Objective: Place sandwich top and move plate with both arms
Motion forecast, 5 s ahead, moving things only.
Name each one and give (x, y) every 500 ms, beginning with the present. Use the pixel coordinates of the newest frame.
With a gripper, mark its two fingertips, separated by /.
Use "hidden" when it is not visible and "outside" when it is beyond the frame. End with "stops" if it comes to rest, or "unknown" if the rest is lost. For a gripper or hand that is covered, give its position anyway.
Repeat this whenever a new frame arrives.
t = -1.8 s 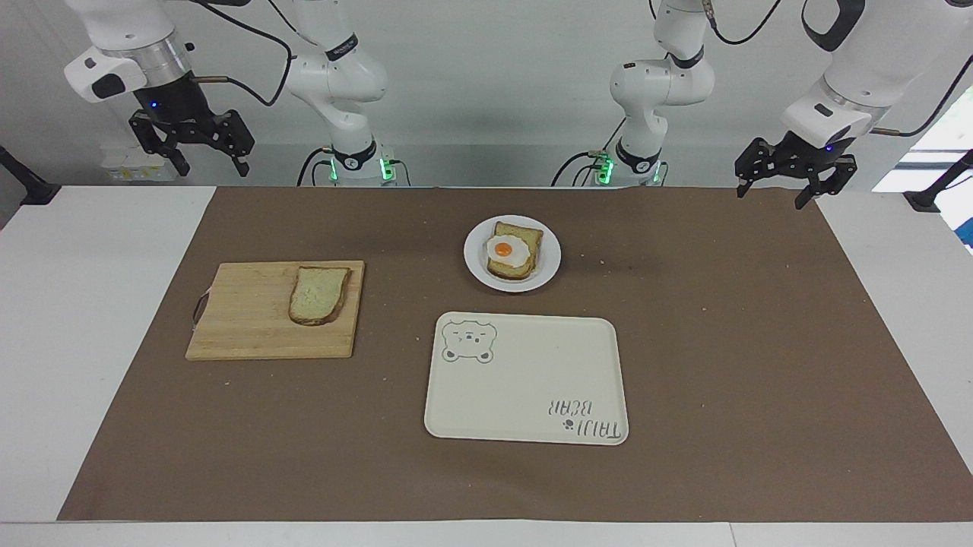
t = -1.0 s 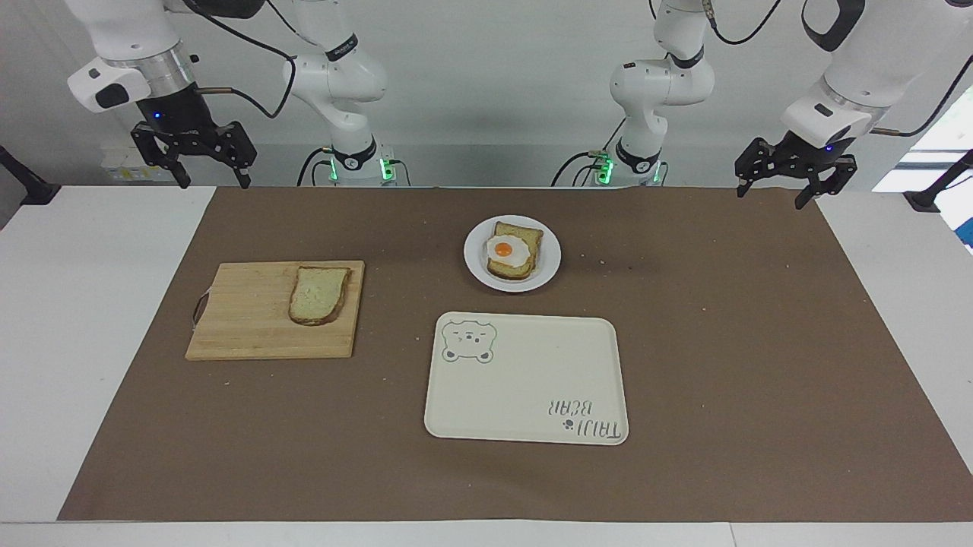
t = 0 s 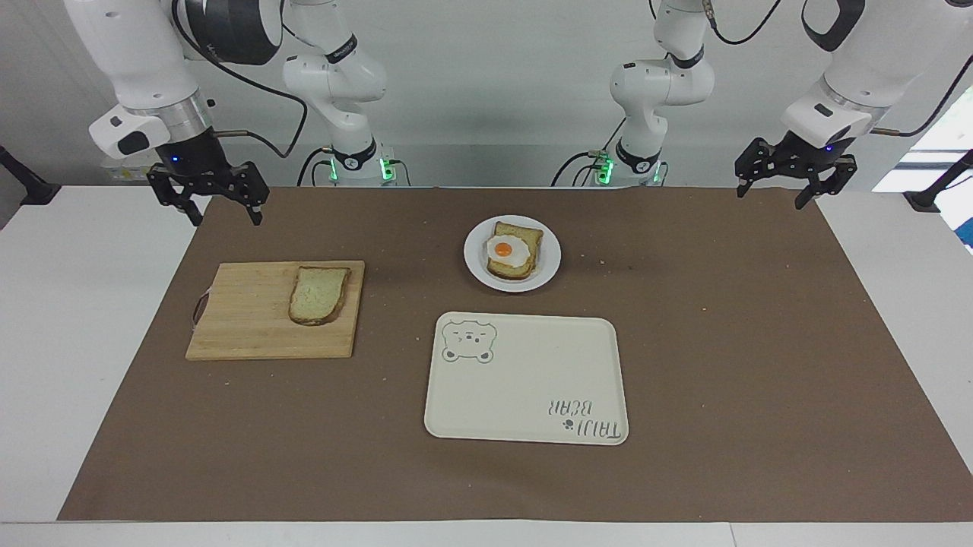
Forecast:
plain bread slice: (319, 295) (319, 295) (319, 295) (319, 295) (319, 295) (319, 295) (319, 295) (319, 295) (319, 291) (326, 275) (361, 252)
robot's right gripper: (203, 224)/(258, 223) (215, 247)/(268, 246) (238, 273)/(287, 268) (254, 291)/(298, 282) (274, 299)/(315, 291) (281, 299)/(320, 292) (285, 299)/(323, 292) (295, 299)/(309, 297) (300, 297)/(304, 296) (299, 274)/(302, 273) (331, 255)/(333, 254)

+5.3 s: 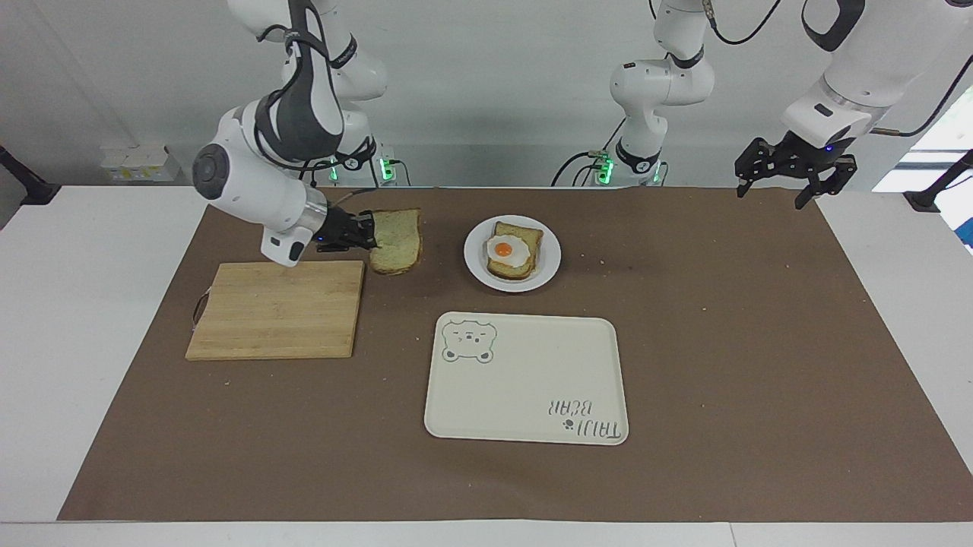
plain bread slice: (395, 240) (456, 238) (491, 237) (514, 236) stops
robot's right gripper: (372, 246)/(374, 245) (430, 240)/(433, 240) (471, 235)/(474, 234) (495, 235)/(498, 234) (496, 235)/(498, 234) (489, 234)/(507, 230) (457, 236)/(497, 228) (434, 247)/(476, 240) (384, 247)/(427, 244) (352, 237)/(393, 234) (334, 225)/(376, 221)

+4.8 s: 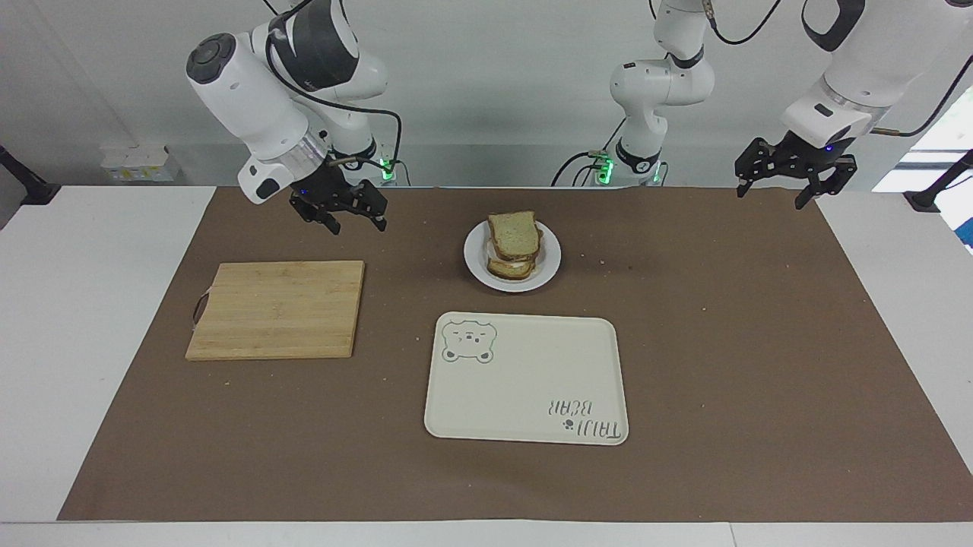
plain bread slice: (515, 236) (515, 236) (515, 236) (515, 236) (515, 236) (515, 236) (515, 236) (515, 236) (515, 233) (517, 240) (515, 258)
white round plate: (512, 254) (512, 254) (512, 254) (512, 254) (512, 254) (512, 254) (512, 254) (512, 254) (511, 251) (514, 258) (514, 280)
toast with fried egg: (512, 251) (512, 251) (512, 251) (512, 251) (512, 251) (512, 251) (512, 251) (512, 251) (512, 249) (515, 256) (515, 278)
robot's left gripper: (743, 194)/(797, 203) (743, 194)/(797, 203) (743, 193)/(797, 203) (729, 170)/(782, 182) (629, 202)/(665, 223) (577, 234)/(600, 253) (557, 240)/(567, 250) (551, 248)/(557, 256) (552, 250)/(552, 251) (557, 255)/(557, 256) (557, 270)/(558, 271)
robot's right gripper: (341, 232)/(383, 228) (333, 220)/(376, 215) (321, 219)/(363, 213) (304, 218)/(346, 211) (303, 218)/(345, 211) (301, 218)/(343, 211) (292, 219)/(336, 213) (195, 191)/(239, 190) (194, 189)/(242, 189) (199, 196)/(251, 195) (202, 197)/(255, 196)

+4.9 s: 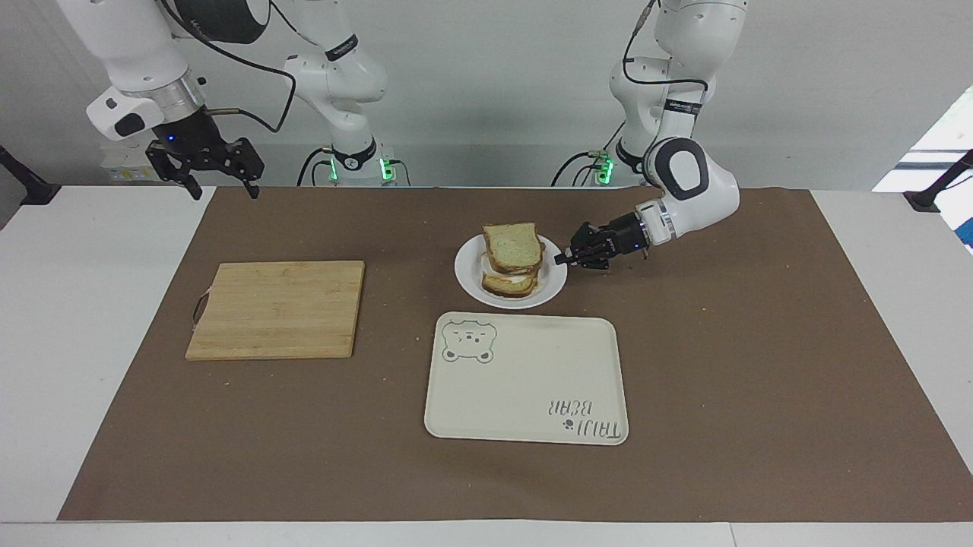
plain bread slice: (512, 248) (523, 287) (532, 326) (529, 345) stops
white round plate: (511, 269) (523, 312) (534, 354) (531, 372) (525, 373) stops
toast with fried egg: (512, 267) (523, 309) (534, 350) (532, 368) (526, 370) stops
robot's left gripper: (558, 264)/(558, 265) (567, 295)/(567, 296) (585, 338)/(586, 339) (582, 358)/(583, 358) (577, 358)/(577, 359) (564, 359)/(579, 366) (589, 357)/(623, 374) (670, 304)/(717, 323) (753, 215)/(813, 228) (789, 147)/(850, 159) (792, 138)/(851, 148)

